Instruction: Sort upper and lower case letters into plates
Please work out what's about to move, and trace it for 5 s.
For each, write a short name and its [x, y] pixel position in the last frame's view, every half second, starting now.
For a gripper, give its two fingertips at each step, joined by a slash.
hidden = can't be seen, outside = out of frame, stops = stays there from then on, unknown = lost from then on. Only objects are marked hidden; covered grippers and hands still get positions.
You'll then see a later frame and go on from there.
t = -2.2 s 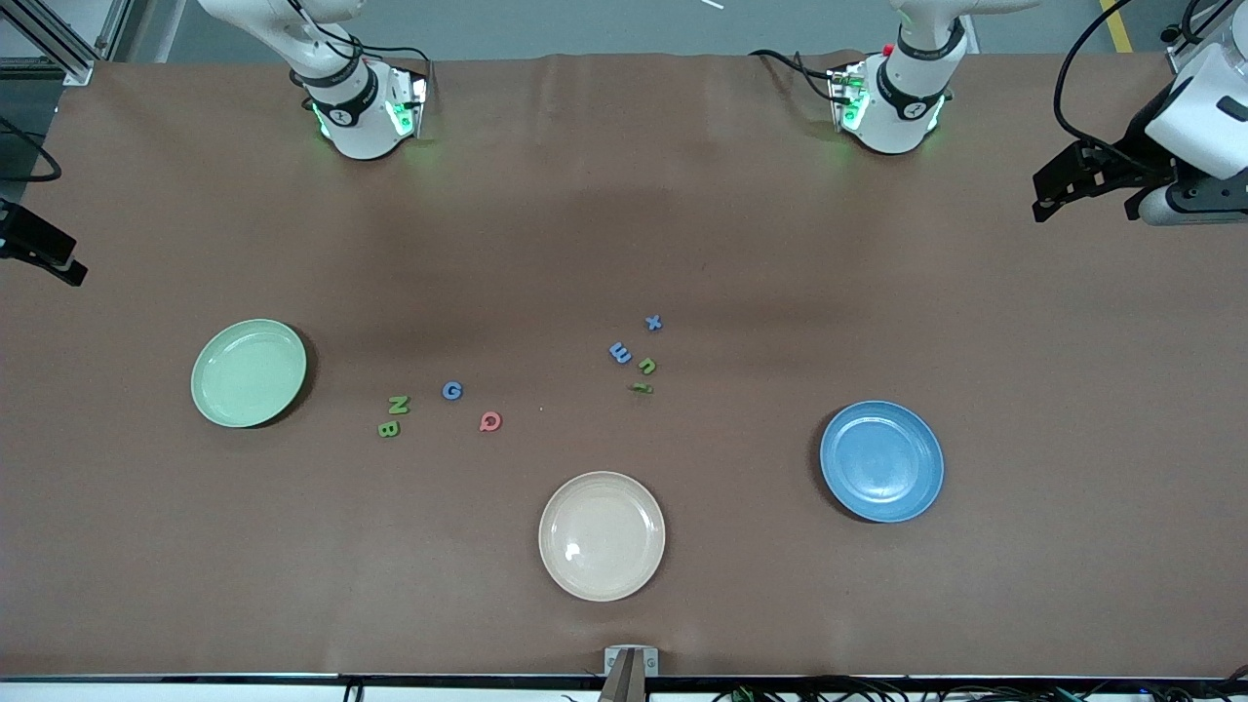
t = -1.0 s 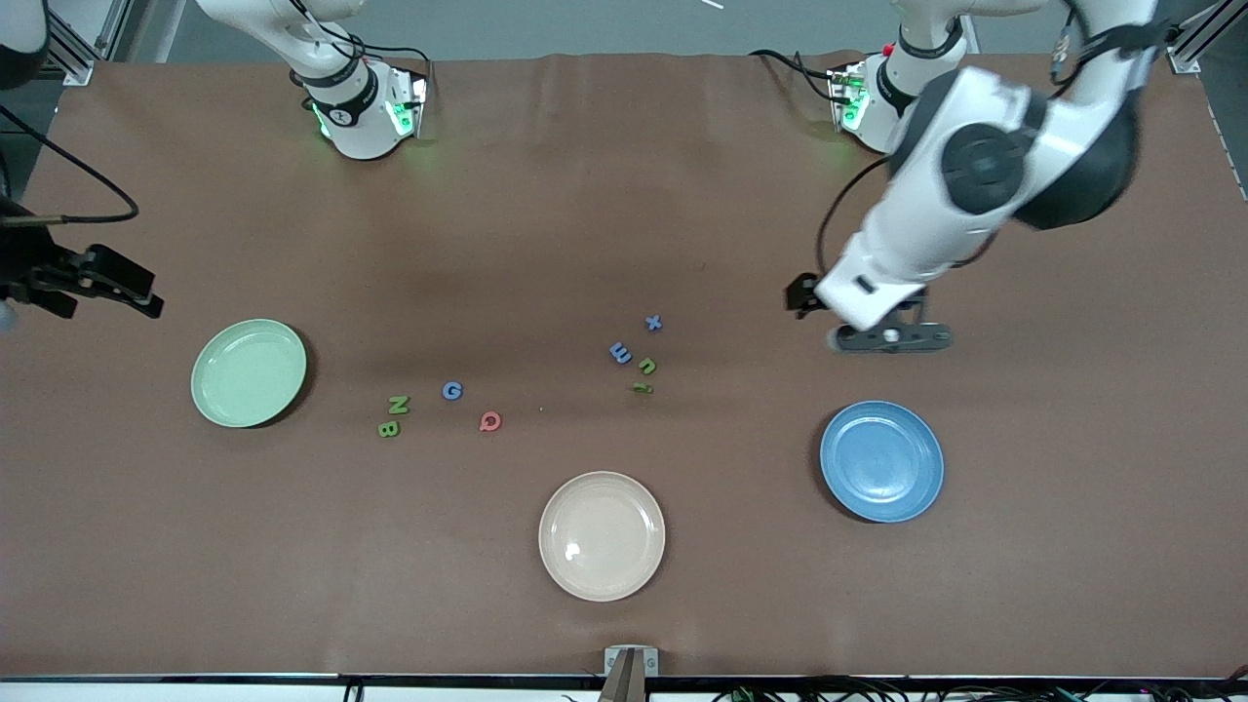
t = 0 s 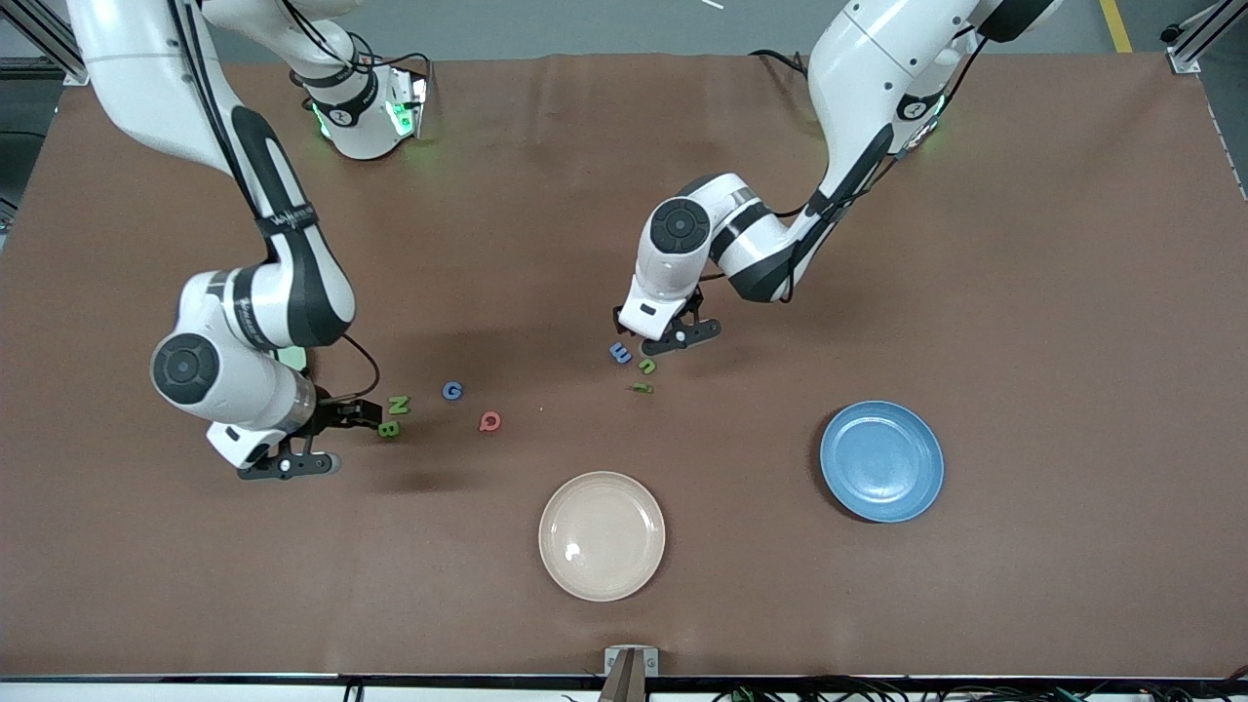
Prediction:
robot's left gripper: [633, 329]/[672, 317] [640, 328]/[671, 318] [646, 326]/[667, 319] [658, 333]/[670, 328] [829, 419]/[841, 412] [893, 436]/[907, 427] [871, 446]/[914, 420] [725, 416]/[771, 391] [633, 398]/[678, 385] [611, 391]/[648, 389] [621, 397]/[652, 397]
robot's right gripper: [320, 430]/[375, 424] [352, 433]/[402, 428] [361, 430]/[402, 426] [371, 430]/[402, 427] [378, 432]/[396, 430] [316, 415]/[335, 412] [223, 381]/[241, 377] [232, 365]/[250, 361] [239, 363]/[268, 357] [285, 382]/[336, 379] [352, 402]/[401, 403]

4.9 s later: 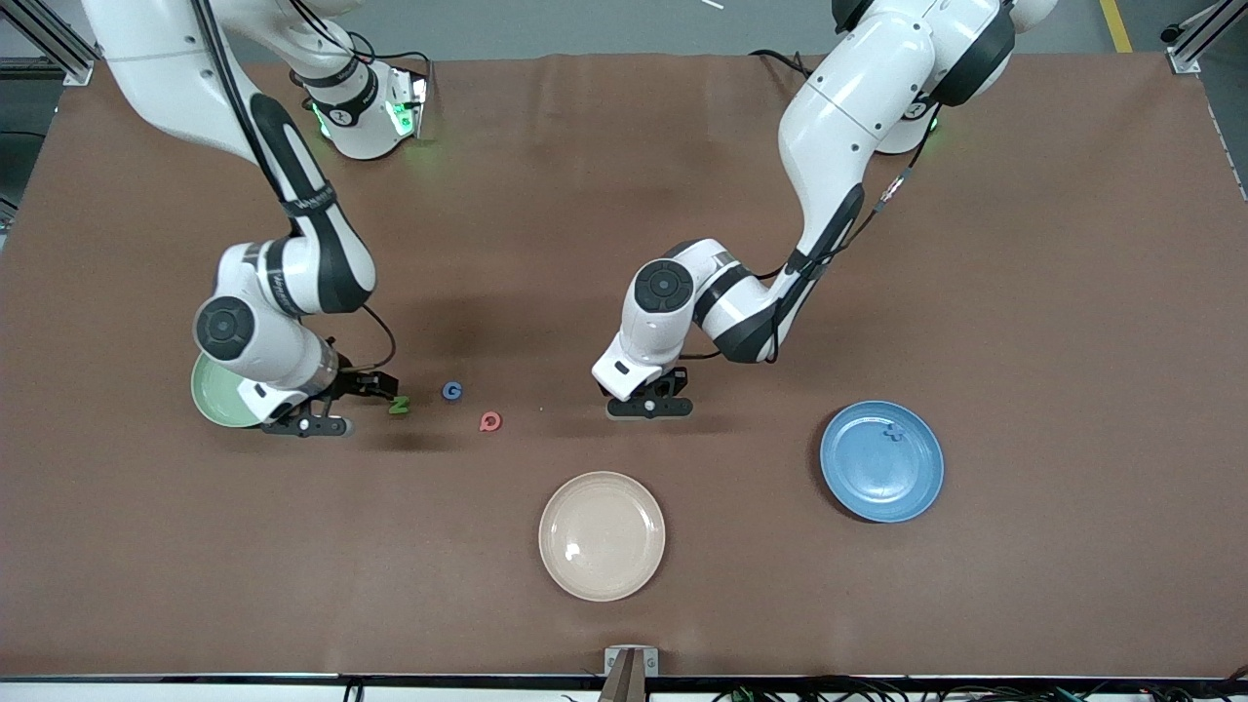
green letter N: [398, 404] hidden hidden hidden hidden hidden hidden hidden [271, 367] hidden [271, 367]
robot's left gripper: [620, 397]/[653, 397] [619, 392]/[649, 393] [624, 391]/[651, 393] [628, 386]/[651, 389] [629, 385]/[647, 387] [630, 385]/[648, 386] [632, 385]/[648, 387] [637, 386]/[642, 386] [642, 395]/[647, 395] [766, 439]/[772, 438] [926, 465]/[932, 464]
robot's right gripper: [341, 395]/[391, 396] [360, 410]/[408, 412] [378, 408]/[415, 409] [388, 408]/[409, 408] [371, 410]/[389, 411] [254, 384]/[273, 383] [253, 371]/[271, 369] [261, 369]/[279, 368] [258, 373]/[305, 369] [364, 375]/[415, 379] [411, 381]/[460, 388]

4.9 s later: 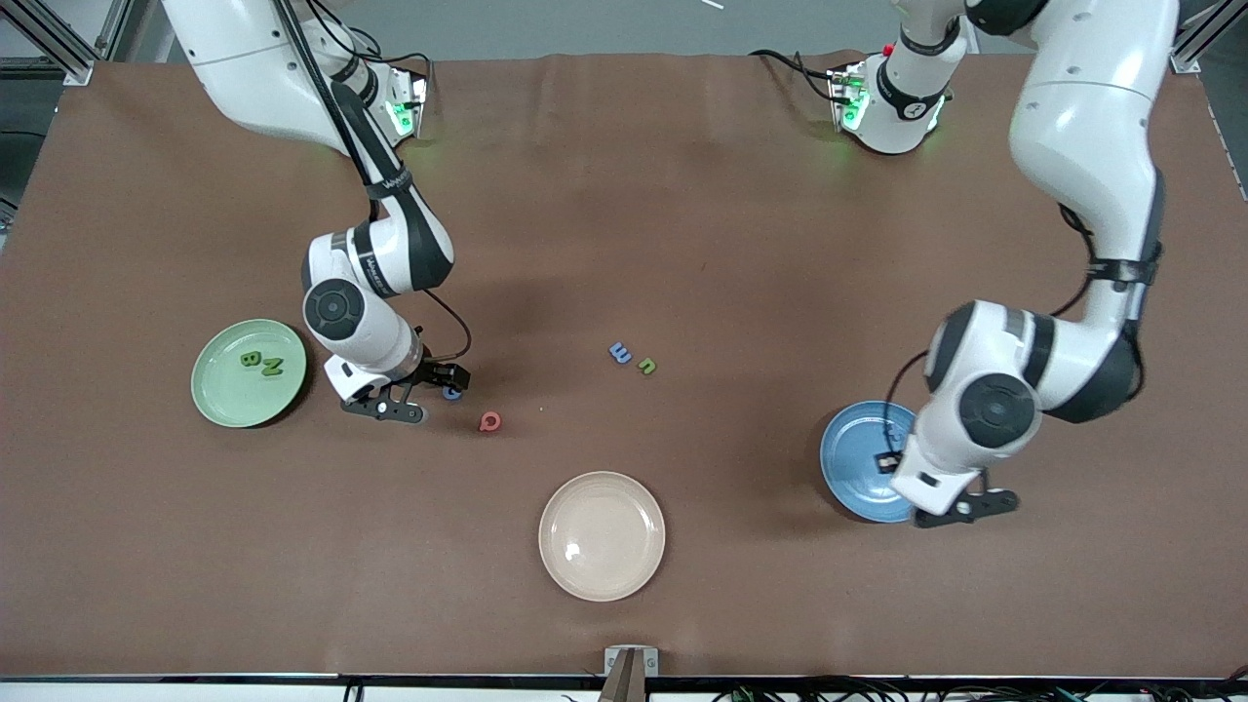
blue letter G: [452, 390] [452, 390] [452, 390] [443, 392] hidden hidden hidden [231, 384] stops
robot's left gripper: [906, 463]/[912, 462] [928, 463]/[934, 462] [895, 462]/[903, 460] [856, 463]/[897, 453] [730, 428]/[777, 404] [659, 390]/[699, 361] [633, 373]/[664, 349] [634, 373]/[659, 354] [639, 370]/[655, 358] [667, 397]/[678, 387] [775, 435]/[788, 427]
robot's right gripper: [409, 379]/[458, 386] [431, 382]/[473, 388] [443, 389]/[463, 392] [423, 387]/[441, 390] [274, 378]/[293, 378] [190, 377]/[208, 376] [216, 383]/[235, 381] [215, 383]/[254, 379] [322, 377]/[374, 386] [447, 371]/[492, 393] [471, 399]/[513, 423]

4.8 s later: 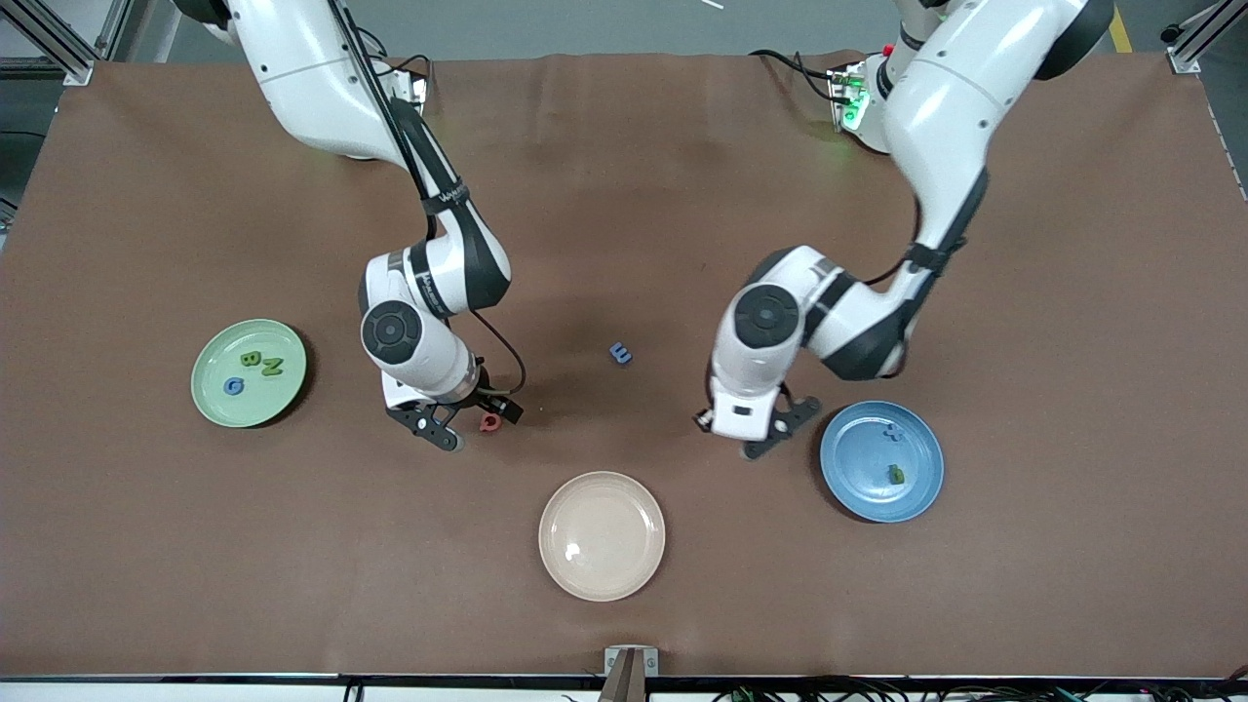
red letter Q: [489, 421] [489, 421] [489, 421] [489, 421] hidden hidden hidden [247, 385] [255, 388] stops
robot's left gripper: [720, 421]/[733, 412] [835, 446]/[849, 438] [868, 453]/[894, 437] [758, 430]/[802, 400] [649, 380]/[687, 351] [610, 359]/[639, 337] [610, 355]/[633, 337] [617, 360]/[627, 352] [722, 417]/[734, 408] [860, 455]/[873, 447] [898, 463]/[926, 447]
robot's right gripper: [469, 389]/[512, 413] [471, 402]/[512, 425] [476, 406]/[507, 424] [485, 413]/[500, 422] [481, 414]/[496, 423] [377, 401]/[395, 408] [253, 388]/[272, 391] [241, 378]/[260, 380] [251, 380]/[269, 382] [242, 376]/[277, 380] [159, 343]/[217, 342]

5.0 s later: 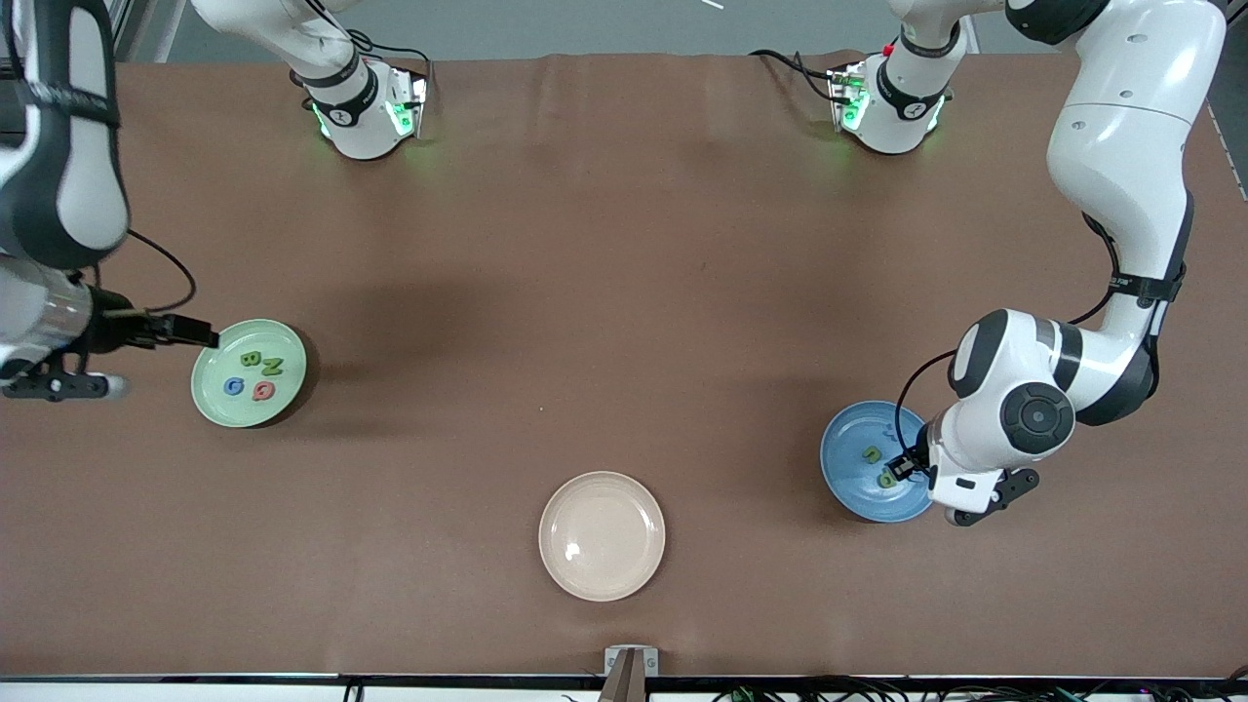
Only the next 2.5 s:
robot's left gripper: [898, 463]/[926, 447] [943, 459]/[1002, 430] [1000, 365]/[1081, 345] [1060, 255]/[1151, 249] [1050, 231]/[1139, 229] [1053, 238]/[1142, 237]
robot's right gripper: [159, 343]/[217, 342] [74, 286]/[149, 283] [46, 277]/[128, 273] [6, 262]/[93, 258] stops

